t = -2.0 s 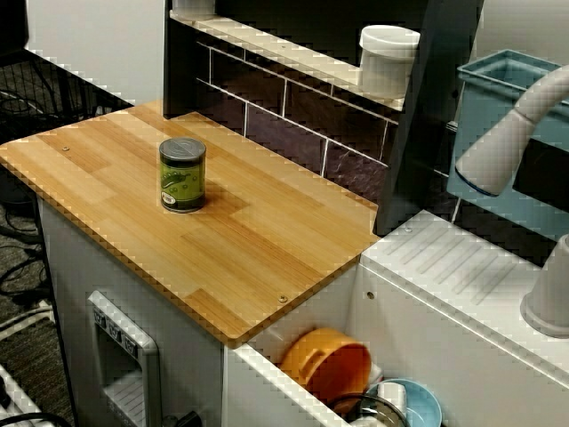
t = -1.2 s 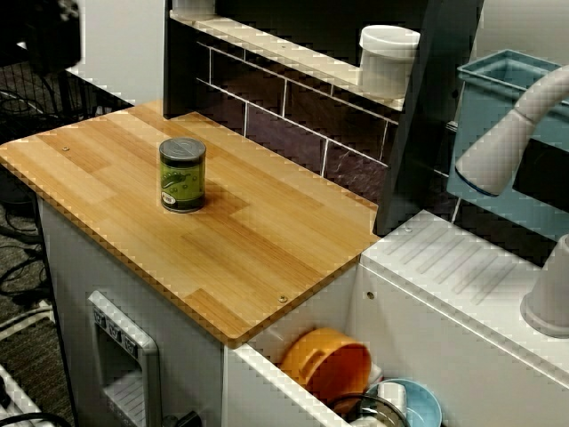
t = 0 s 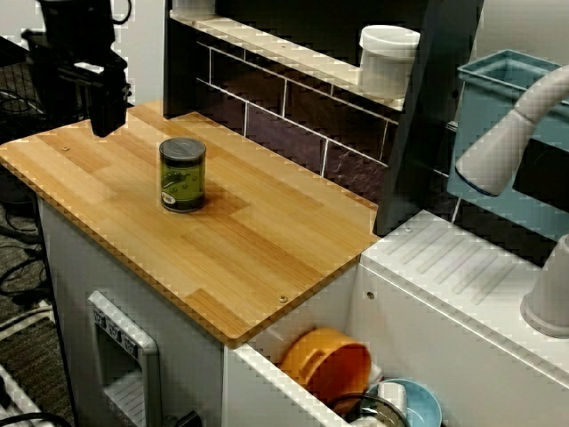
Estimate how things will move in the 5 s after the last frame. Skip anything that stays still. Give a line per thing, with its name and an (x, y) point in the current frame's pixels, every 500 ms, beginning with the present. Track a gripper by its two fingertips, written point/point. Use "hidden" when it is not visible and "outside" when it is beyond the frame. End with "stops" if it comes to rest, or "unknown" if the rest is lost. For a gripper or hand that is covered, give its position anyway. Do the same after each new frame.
green labeled can: (182, 175) (182, 175) (182, 175) (182, 175) (182, 175) (182, 175) (182, 175) (183, 175) (197, 163) (208, 149) (211, 146)
black robot gripper: (53, 117)/(105, 134) (64, 140)/(118, 154) (76, 163)/(131, 174) (75, 159)/(132, 168) (75, 158)/(132, 167) (81, 173)/(134, 181) (121, 200)/(160, 207) (153, 202)/(170, 205) (180, 189)/(191, 192) (193, 172)/(204, 174) (163, 166)/(192, 171)

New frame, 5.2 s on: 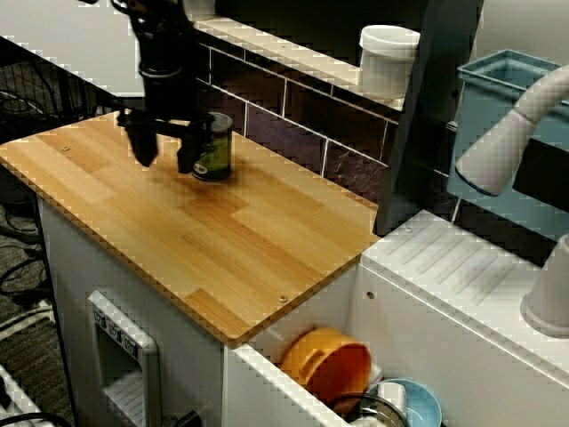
green labeled can: (212, 146) (212, 146) (212, 146) (212, 146) (212, 146) (212, 146) (212, 146) (215, 155) (218, 161) (222, 166) (222, 167)
black robot gripper: (147, 165)/(185, 172) (106, 124)/(148, 131) (106, 105)/(152, 106) (128, 111)/(176, 106) (150, 122)/(196, 112) (159, 135)/(205, 123) (163, 148)/(209, 134) (157, 153)/(204, 140) (149, 158)/(199, 146) (142, 163)/(194, 152) (150, 144)/(200, 133)

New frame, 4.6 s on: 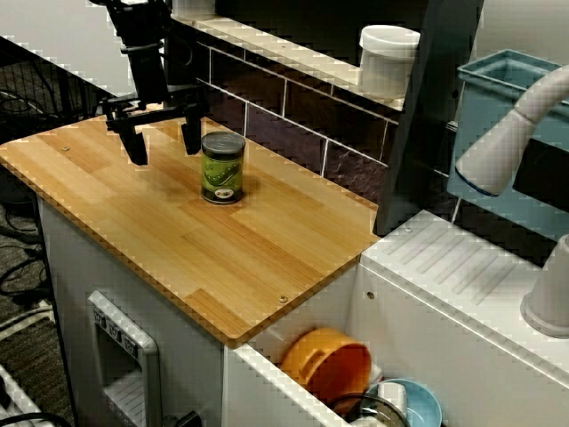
green labeled can: (222, 167) (222, 167) (222, 167) (212, 177) (201, 187) (191, 196) (188, 199) stops
black robot gripper: (140, 164)/(193, 153) (152, 138)/(202, 129) (181, 143)/(229, 132) (174, 159)/(223, 147) (166, 174)/(218, 163) (158, 189)/(213, 179) (142, 180)/(194, 173) (123, 165)/(173, 162) (105, 150)/(151, 151) (80, 141)/(118, 148) (68, 150)/(96, 166)

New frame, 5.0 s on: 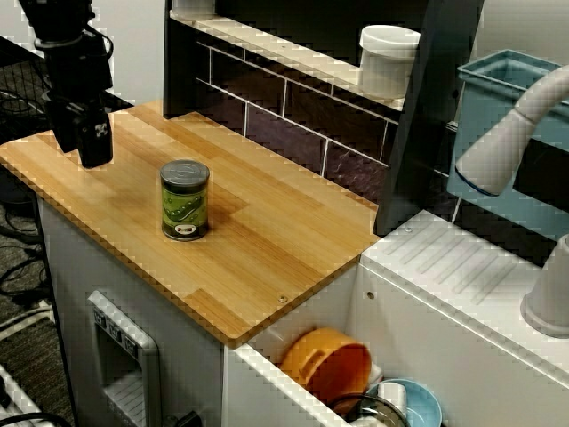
green labeled can: (185, 200) (185, 200) (188, 197) (191, 195) (194, 192) (200, 183) (197, 181) (197, 181) (197, 181) hidden (197, 181)
black robot gripper: (68, 150)/(96, 166) (67, 182)/(95, 205) (91, 194)/(124, 213) (114, 205)/(153, 220) (138, 217)/(182, 228) (153, 203)/(198, 214) (126, 201)/(169, 213) (119, 216)/(154, 237) (142, 222)/(174, 242) (173, 230)/(202, 253) (226, 236)/(228, 274)

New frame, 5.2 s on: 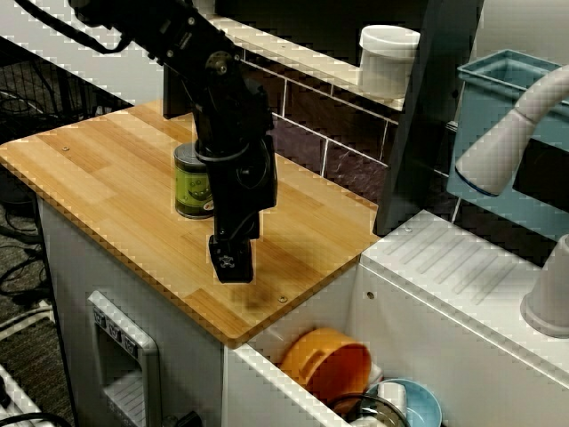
green labeled can: (197, 181) (196, 181) (192, 181) (187, 182) (170, 176) (148, 163) (119, 154) (112, 152) (105, 150) stops
black robot gripper: (247, 238)/(236, 281) (258, 202)/(246, 240) (241, 187)/(228, 224) (224, 173)/(211, 208) (204, 164)/(190, 198) (184, 150)/(172, 184) (155, 147)/(141, 181) (148, 133)/(138, 166) (141, 119)/(134, 151) (120, 109)/(114, 140) (89, 101)/(84, 131)

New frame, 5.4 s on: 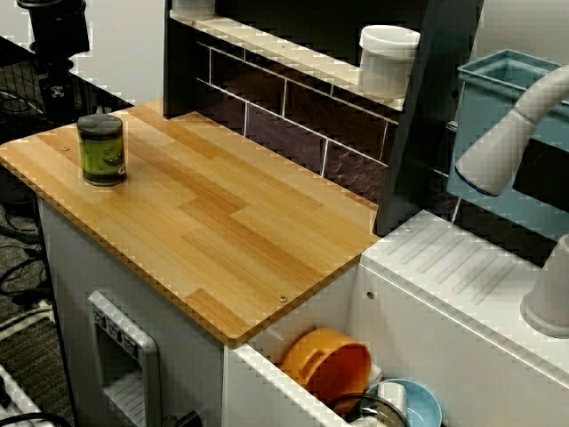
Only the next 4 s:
green labeled can: (102, 149) (109, 148) (116, 146) (126, 145) (137, 147) (144, 153) stops
black robot gripper: (64, 94)/(60, 124) (75, 104)/(71, 134) (87, 113)/(81, 145) (101, 119)/(95, 151) (119, 116)/(114, 148) (118, 122)/(112, 154) (115, 111)/(110, 143) (84, 108)/(85, 137) (44, 116)/(68, 138)

